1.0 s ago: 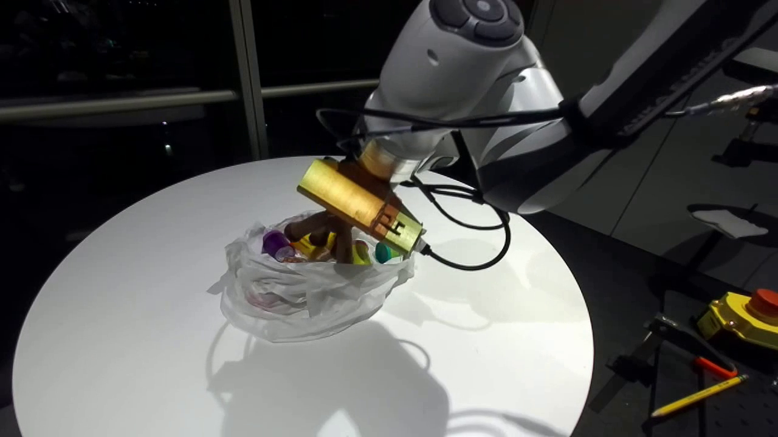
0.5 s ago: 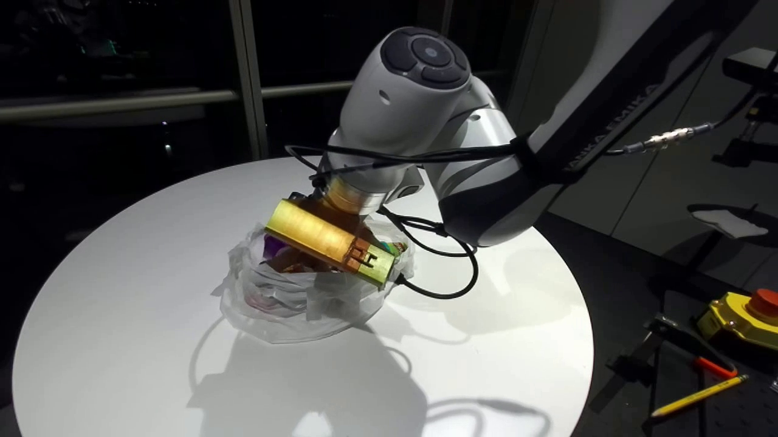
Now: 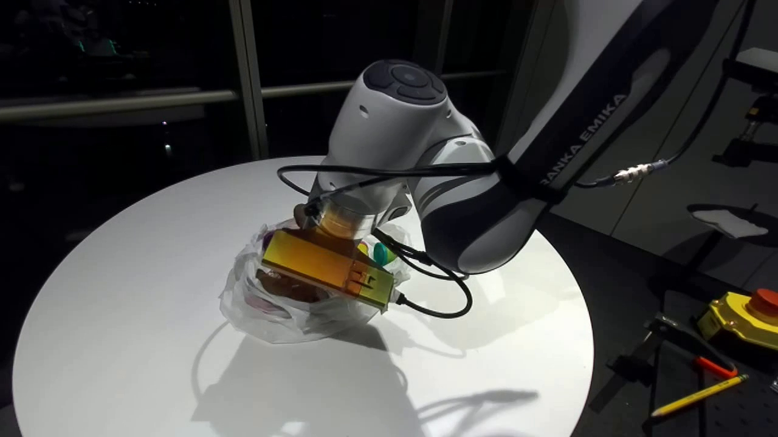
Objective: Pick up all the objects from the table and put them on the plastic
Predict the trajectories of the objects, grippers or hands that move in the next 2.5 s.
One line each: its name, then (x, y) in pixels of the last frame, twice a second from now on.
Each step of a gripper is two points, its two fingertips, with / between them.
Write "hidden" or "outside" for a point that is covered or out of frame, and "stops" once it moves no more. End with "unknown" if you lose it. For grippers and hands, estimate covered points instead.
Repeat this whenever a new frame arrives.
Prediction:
gripper: (310, 287)/(303, 285) (324, 302)/(307, 297) (326, 279)/(270, 264) (424, 246)/(347, 240) (587, 191)/(480, 217) (583, 199)/(479, 225)

